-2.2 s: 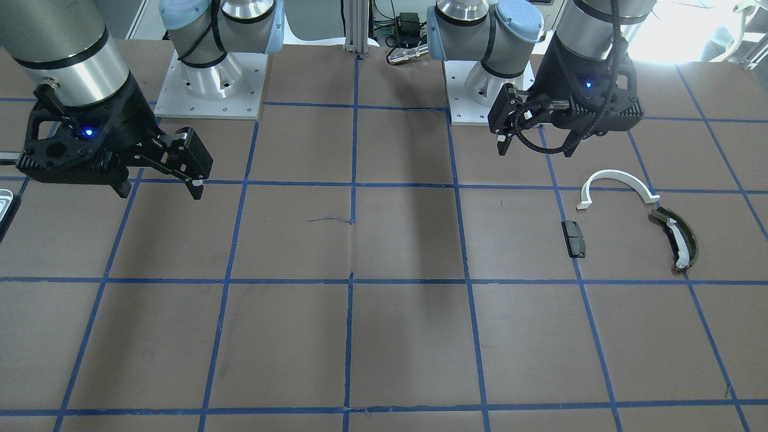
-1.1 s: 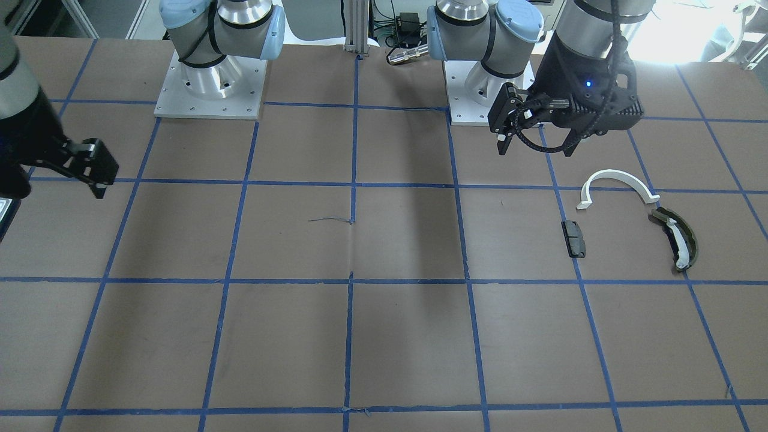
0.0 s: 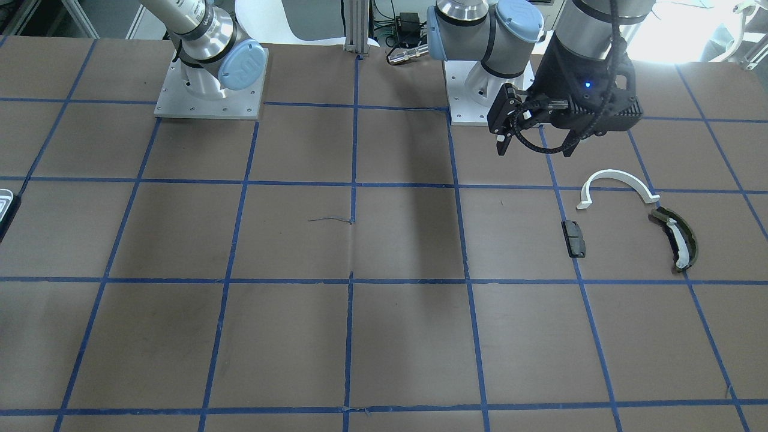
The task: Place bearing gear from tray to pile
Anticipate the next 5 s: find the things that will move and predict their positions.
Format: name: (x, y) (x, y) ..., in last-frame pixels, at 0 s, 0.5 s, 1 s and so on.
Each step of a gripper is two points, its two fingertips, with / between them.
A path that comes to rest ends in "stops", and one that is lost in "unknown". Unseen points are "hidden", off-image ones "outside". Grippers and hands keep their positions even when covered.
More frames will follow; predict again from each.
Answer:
robot's right gripper: outside outside outside outside outside outside outside (123, 278)/(104, 281) (283, 272)/(268, 272) (362, 263)/(348, 262) (361, 270)/(326, 270)

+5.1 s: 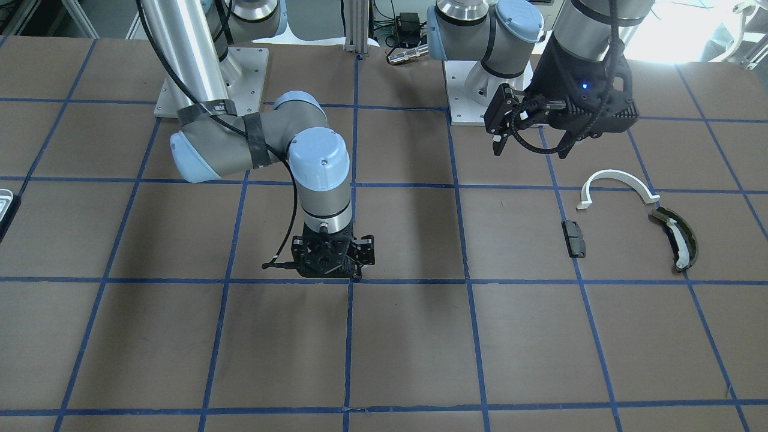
robot's left gripper: (556, 156)/(498, 154) (513, 202)/(458, 200) (429, 249)/(379, 248) (389, 272)/(343, 272) (377, 277)/(336, 277) (372, 273)/(339, 274) (359, 277)/(349, 277) (391, 282)/(380, 282) (498, 279)/(486, 278) (583, 269)/(572, 267) (638, 251)/(628, 249)
robot's right gripper: (353, 272)/(312, 272) (255, 281)/(203, 278) (121, 274)/(62, 279) (12, 243)/outside outside outside (4, 210)/outside (2, 214)/outside outside outside (73, 223)/(66, 227)

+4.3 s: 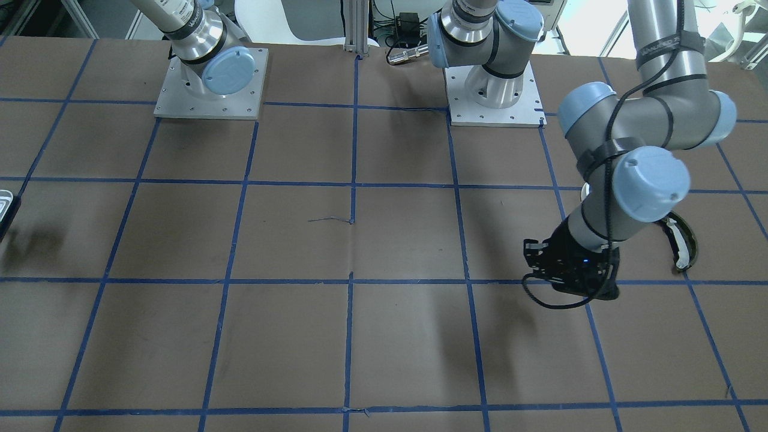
robot's left gripper: (544, 275)/(532, 272) (620, 259)/(609, 257) (637, 249)/(628, 247) (637, 257)/(625, 254) (650, 263)/(619, 257) (613, 279)/(578, 273) (511, 275)/(475, 274) (421, 258)/(387, 263) (389, 248)/(357, 257) (379, 251)/(349, 263) (376, 254)/(349, 265)
robot's right gripper: outside (11, 207)/(3, 211) (165, 232)/(158, 236) (311, 236)/(305, 238) (356, 244)/(350, 246) (349, 241)/(316, 252) (254, 217)/(194, 221) (211, 174)/(147, 172) (218, 170)/(155, 169) (226, 171)/(164, 172) (226, 171)/(164, 172)

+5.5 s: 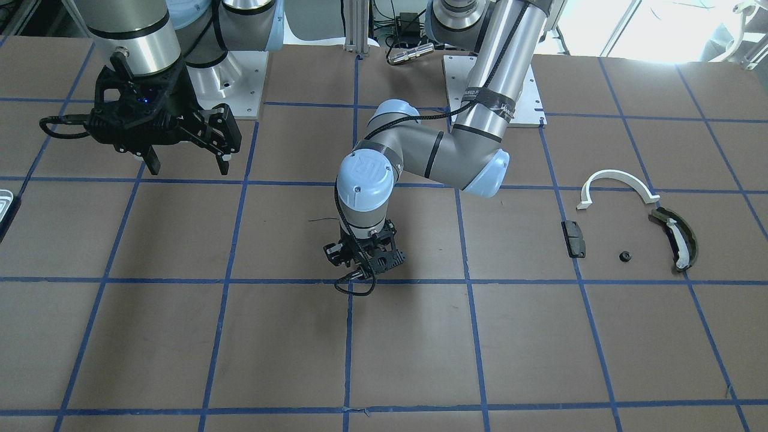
robot's left gripper: (371, 253)/(347, 264) (361, 258)/(355, 260) (428, 257)/(422, 258) (569, 245)/(563, 245) (634, 237)/(628, 236) (629, 251)/(624, 250) (620, 256)/(616, 255) (628, 259)/(614, 256) (647, 254)/(609, 246) (622, 209)/(571, 204) (576, 148)/(517, 145)

